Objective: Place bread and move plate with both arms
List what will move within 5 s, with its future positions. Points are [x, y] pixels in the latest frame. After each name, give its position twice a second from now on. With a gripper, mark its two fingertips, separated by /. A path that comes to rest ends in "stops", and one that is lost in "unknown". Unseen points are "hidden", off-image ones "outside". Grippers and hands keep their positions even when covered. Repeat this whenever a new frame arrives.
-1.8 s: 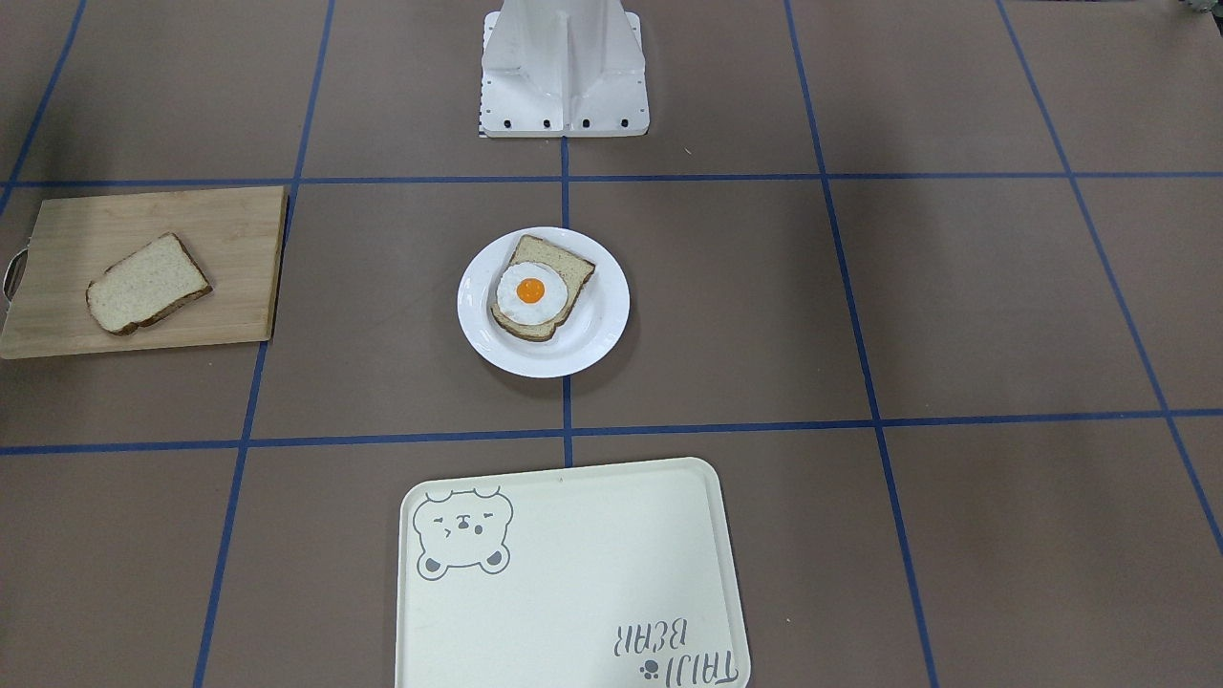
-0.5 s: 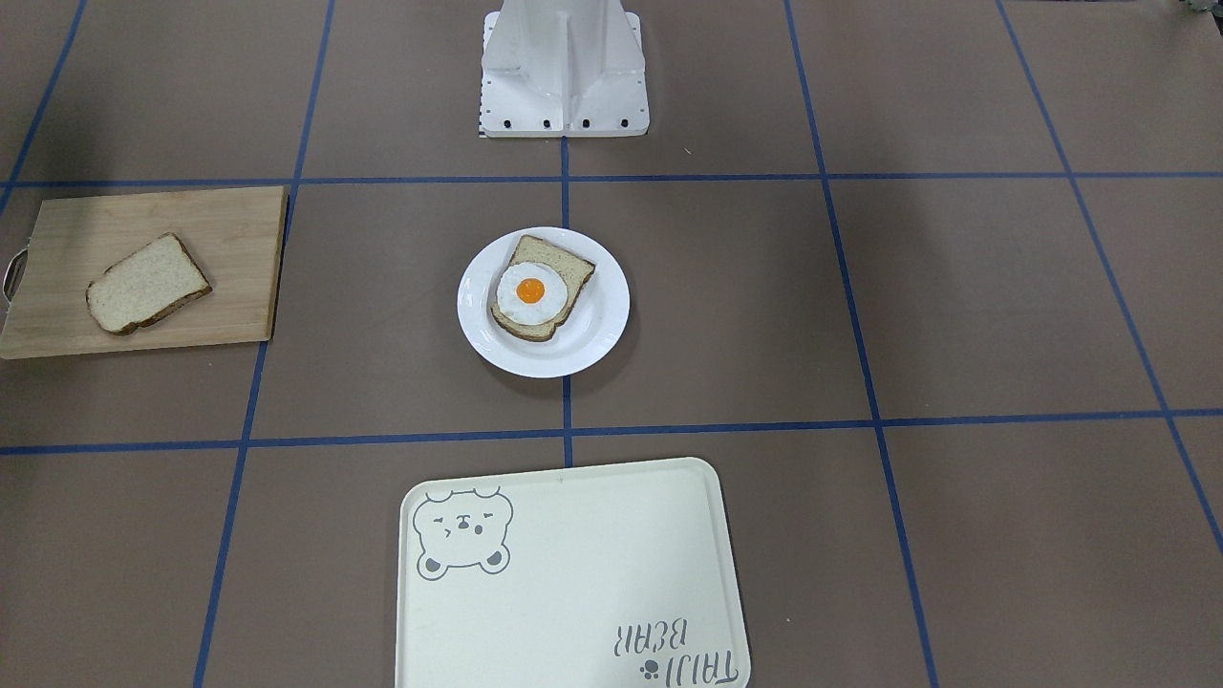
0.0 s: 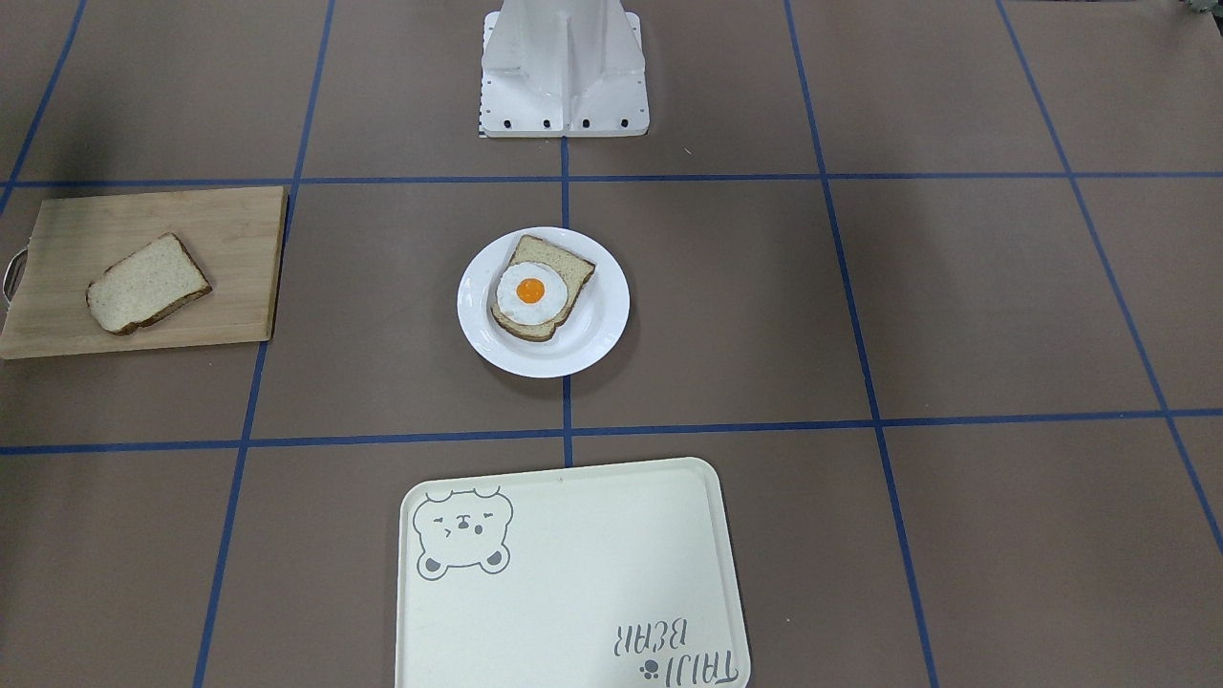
plain bread slice: [147, 283] [147, 283] [147, 283] [147, 283] [147, 283] [148, 282] [149, 281] [154, 278] [166, 274] [205, 277] [291, 281]
robot's right gripper: outside [45, 272]/outside [118, 286]/[75, 272] [133, 276]/[99, 264] [131, 275]/[100, 264] [136, 276]/[107, 266] [134, 275]/[114, 268] [127, 271]/[124, 270] [127, 260]/[125, 259] [146, 256]/[144, 256] [232, 274]/[231, 275]

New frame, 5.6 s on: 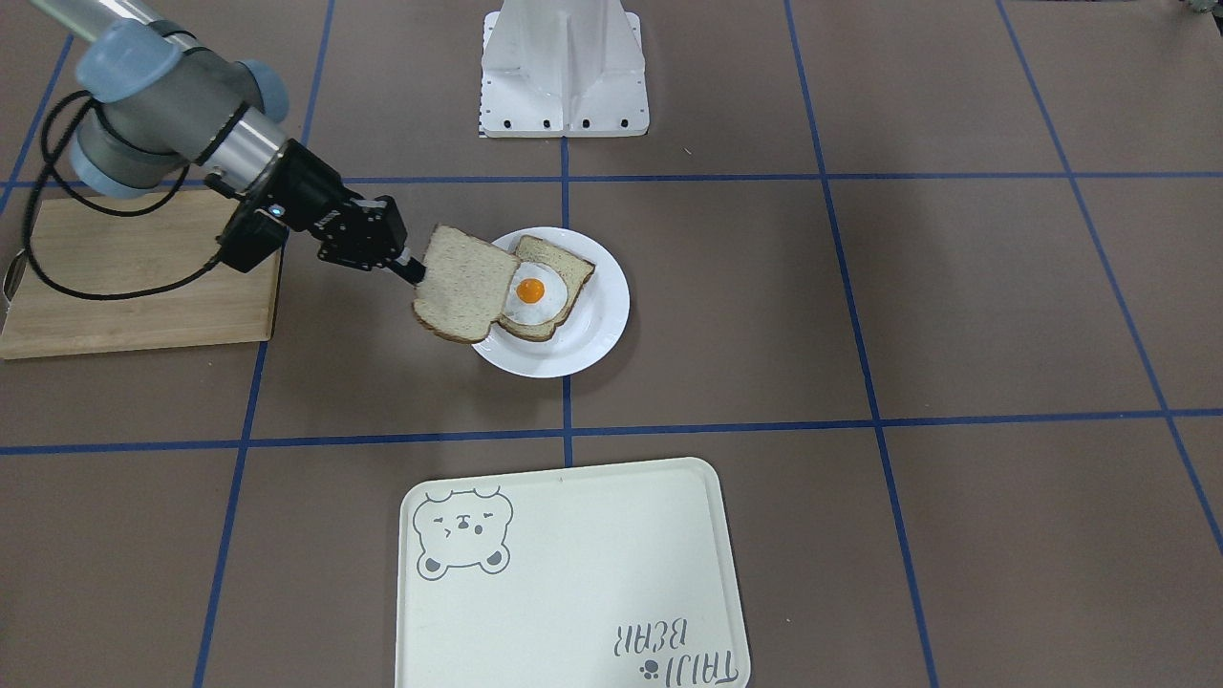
plain bread slice: [462, 285] [499, 280] [536, 276] stops
robot's left gripper: outside outside outside outside outside outside [1127, 274]/[1064, 243] [937, 269]/[890, 237] [772, 261]/[731, 233] [694, 281]/[659, 257] [650, 286]/[631, 274]
robot's right gripper: [419, 278]/[418, 279] [502, 266]/[500, 267] [506, 269]/[505, 270] [503, 274]/[499, 276] [478, 303]/[439, 315] [344, 388]/[278, 392] [118, 428]/[29, 434] outside outside outside outside

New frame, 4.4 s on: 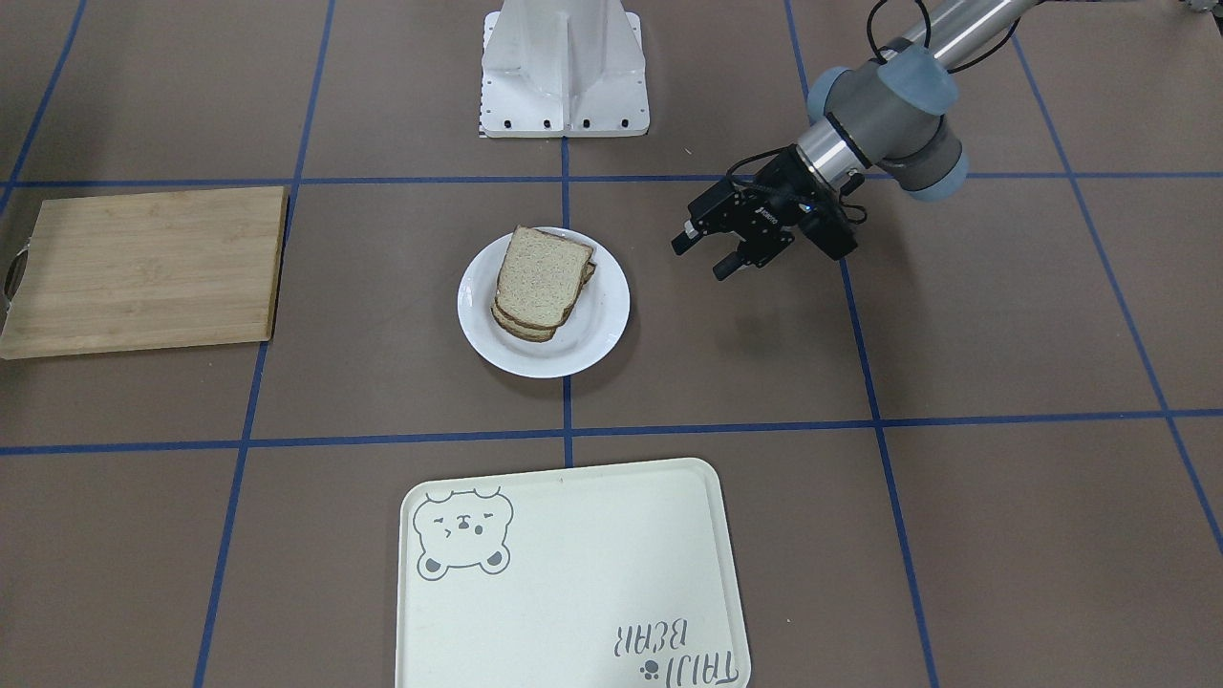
plain bread slice: [543, 275] [543, 275] [543, 275] [542, 275] [539, 275] [534, 272] [524, 262] [522, 300] [526, 385] [537, 524] [551, 548]
white round plate: [543, 302] [543, 302] [543, 302] [542, 302] [539, 301] [534, 297] [526, 289] [527, 326] [537, 411] [560, 547] [572, 567]
bread slice with egg topping: [543, 289] [543, 289] [543, 289] [542, 288] [539, 287] [534, 284] [524, 276] [523, 312] [529, 395] [543, 531] [556, 552]
robot's left gripper: [712, 277]/[674, 251] [658, 285]/[634, 269] [639, 290]/[620, 279] [617, 289]/[599, 279] [604, 286]/[589, 278] [595, 281]/[592, 279] [588, 270]/[585, 268] [576, 272]/[575, 271] [586, 354]/[584, 354] [599, 473]/[598, 474] [611, 514]/[609, 516]

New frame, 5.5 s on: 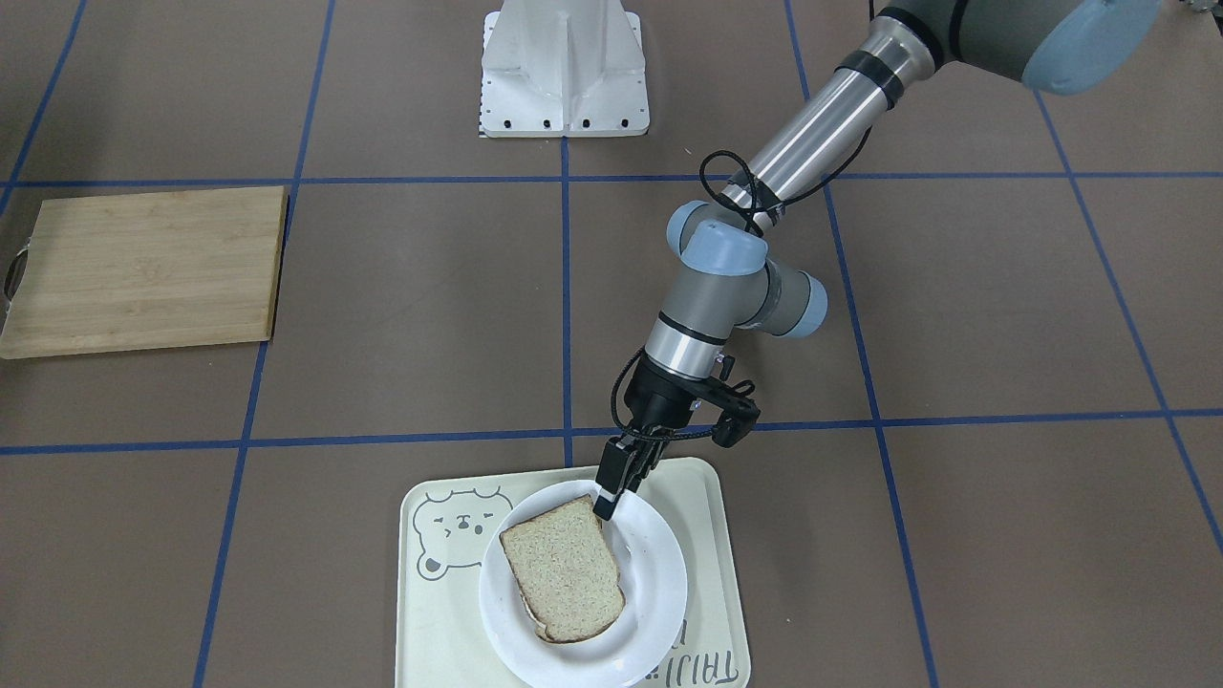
robot's left gripper: [617, 511]/[604, 519] [651, 462]/[615, 474] [698, 391]/[641, 391] [907, 355]/[831, 346] [1173, 340]/[1082, 321] outside outside outside outside outside outside

